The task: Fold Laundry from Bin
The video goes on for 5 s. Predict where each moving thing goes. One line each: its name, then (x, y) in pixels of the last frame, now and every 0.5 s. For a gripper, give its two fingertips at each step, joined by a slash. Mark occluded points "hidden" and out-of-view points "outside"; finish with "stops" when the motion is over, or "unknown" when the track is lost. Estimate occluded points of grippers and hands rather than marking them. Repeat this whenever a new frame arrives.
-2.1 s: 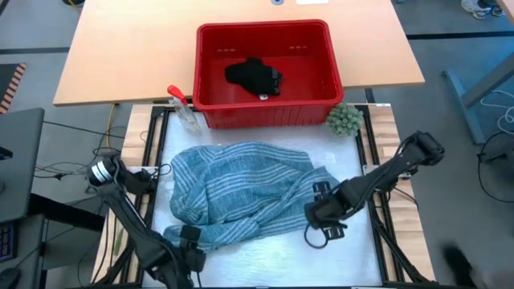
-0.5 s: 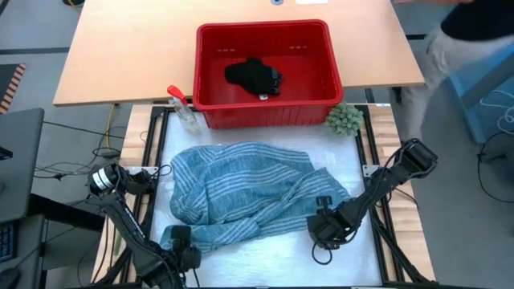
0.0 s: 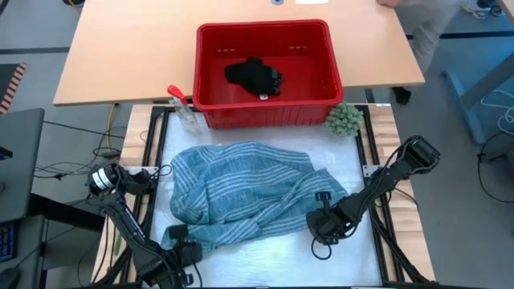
blue striped garment: (243, 195) (243, 195) (244, 195) (244, 195) (244, 195) (245, 195) (245, 197) (243, 206) (250, 181) (231, 130) (213, 113)
robot's left gripper: (195, 249)/(195, 249) (203, 256)/(202, 268) (195, 244)/(196, 258) (195, 248)/(198, 255) (201, 253)/(202, 261) (203, 248)/(205, 256) (203, 249)/(203, 249) (185, 263)/(185, 263) (174, 191)/(174, 191) (145, 109)/(145, 109) (118, 69)/(118, 69)
robot's right gripper: (317, 220)/(317, 219) (317, 219)/(317, 219) (317, 220)/(317, 220) (318, 222)/(318, 221) (319, 223)/(319, 223) (317, 225)/(317, 225) (319, 227)/(319, 227) (332, 233)/(332, 232) (353, 164)/(353, 163) (324, 88)/(324, 88) (305, 63)/(305, 62)

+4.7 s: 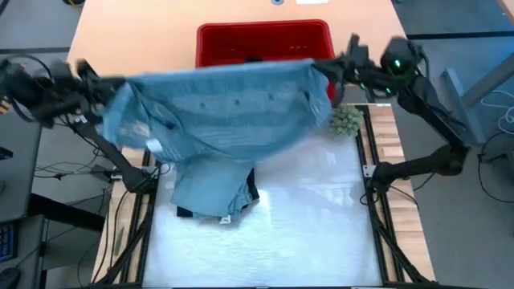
blue striped garment: (218, 110) (211, 114) (241, 181) (238, 206) (237, 199) (239, 161) (239, 146) (242, 183) (241, 175) (241, 172) (241, 178)
robot's left gripper: (127, 81)/(127, 81) (131, 90)/(131, 90) (177, 215)/(177, 215) (173, 273)/(173, 273) (178, 246)/(178, 246) (167, 125)/(167, 125) (173, 158)/(173, 158) (170, 224)/(170, 224) (186, 205)/(186, 205) (180, 208)/(180, 208) (168, 214)/(168, 214)
robot's right gripper: (312, 63)/(312, 63) (307, 92)/(307, 92) (320, 202)/(320, 201) (316, 249)/(316, 249) (328, 209)/(328, 209) (320, 102)/(320, 102) (311, 172)/(311, 172) (310, 233)/(310, 232) (340, 165)/(340, 165) (299, 214)/(299, 214) (306, 241)/(305, 234)

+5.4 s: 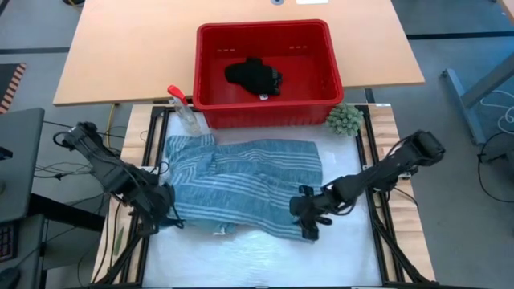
robot's left gripper: (155, 215)/(155, 215) (162, 209)/(162, 209) (163, 208)/(163, 208) (170, 214)/(170, 214) (158, 224)/(158, 225) (178, 219)/(180, 229) (192, 153)/(200, 158) (177, 146)/(186, 148) (171, 150)/(180, 150) (176, 156)/(183, 157) (186, 145)/(186, 145)
robot's right gripper: (294, 226)/(294, 216) (290, 229)/(290, 222) (292, 236)/(292, 228) (326, 238)/(325, 230) (321, 217)/(322, 210) (299, 163)/(303, 158) (293, 151)/(297, 145) (290, 150)/(296, 145) (293, 146)/(299, 142) (296, 144)/(301, 140) (302, 140)/(303, 140)

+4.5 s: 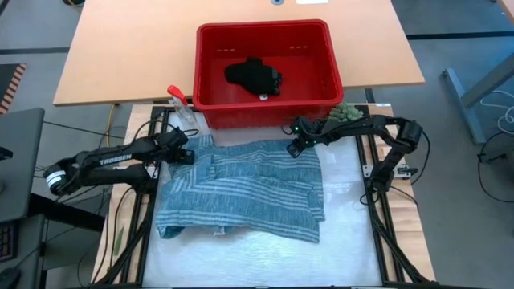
blue striped garment: (241, 186) (240, 183) (240, 180) (239, 177) (239, 177) (239, 179) (238, 193) stops
robot's left gripper: (176, 156)/(183, 157) (186, 145)/(186, 145) (179, 119)/(179, 119) (168, 138)/(168, 138) (161, 130)/(161, 130) (161, 128)/(161, 128) (168, 178)/(168, 178) (161, 197)/(161, 197) (162, 209)/(162, 209) (155, 214)/(159, 219) (174, 174)/(180, 180)
robot's right gripper: (296, 144)/(301, 140) (302, 140)/(303, 140) (311, 128)/(311, 128) (314, 137)/(314, 137) (313, 142)/(313, 142) (310, 147)/(311, 147) (314, 189)/(315, 188) (317, 206)/(318, 203) (300, 186)/(300, 180) (299, 181)/(299, 175) (308, 189)/(311, 185)

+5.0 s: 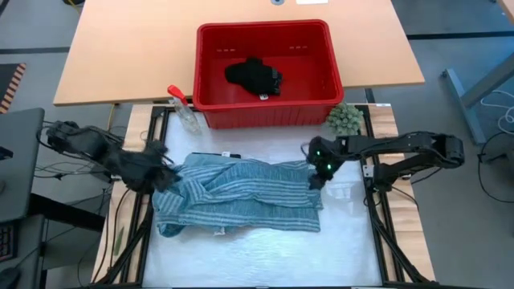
blue striped garment: (238, 197) (238, 197) (237, 196) (238, 195) (245, 194) (252, 193) (257, 192) stops
robot's left gripper: (174, 174)/(180, 180) (203, 168)/(208, 177) (206, 180)/(211, 187) (204, 183)/(209, 190) (201, 156)/(207, 164) (211, 160)/(216, 169) (196, 167)/(201, 175) (196, 174)/(197, 175) (187, 169)/(188, 170) (188, 168)/(189, 176) (201, 185)/(201, 192)
robot's right gripper: (308, 189)/(311, 185) (315, 190)/(324, 187) (304, 187)/(313, 185) (295, 185)/(301, 184) (338, 176)/(338, 176) (341, 175)/(344, 173) (333, 172)/(342, 166) (295, 159)/(299, 150) (247, 170)/(246, 158) (219, 176)/(222, 163) (220, 174)/(226, 164)

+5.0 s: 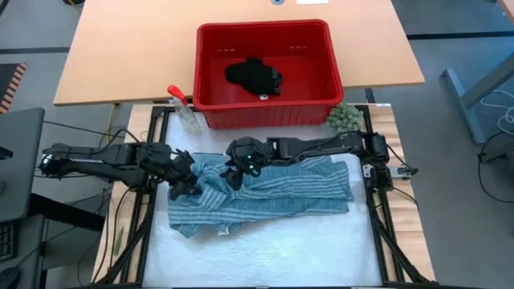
robot's left gripper: (201, 185)/(201, 192) (203, 191)/(202, 194) (191, 214)/(191, 214) (185, 233)/(185, 233) (184, 234)/(184, 234) (185, 227)/(185, 227) (186, 195)/(186, 195) stops
robot's right gripper: (220, 174)/(226, 164) (224, 185)/(227, 178) (232, 193)/(233, 189) (239, 212)/(243, 200) (234, 212)/(241, 204) (233, 205)/(234, 204) (246, 189)/(246, 188) (236, 191)/(240, 186) (241, 188)/(249, 181) (239, 177)/(248, 171) (234, 182)/(242, 176)

